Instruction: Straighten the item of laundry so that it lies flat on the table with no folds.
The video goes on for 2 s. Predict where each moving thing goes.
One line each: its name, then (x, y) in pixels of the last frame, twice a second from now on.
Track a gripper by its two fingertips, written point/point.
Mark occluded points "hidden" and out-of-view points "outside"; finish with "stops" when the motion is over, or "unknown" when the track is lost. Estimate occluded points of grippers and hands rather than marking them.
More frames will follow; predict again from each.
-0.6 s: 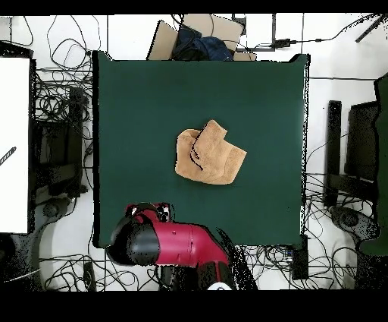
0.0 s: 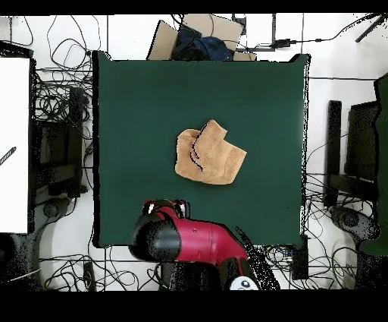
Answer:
gripper: (162, 200)/(175, 199) (174, 201)/(187, 200) (181, 204)/(194, 203) (180, 212)/(192, 209) (173, 220)/(184, 216)

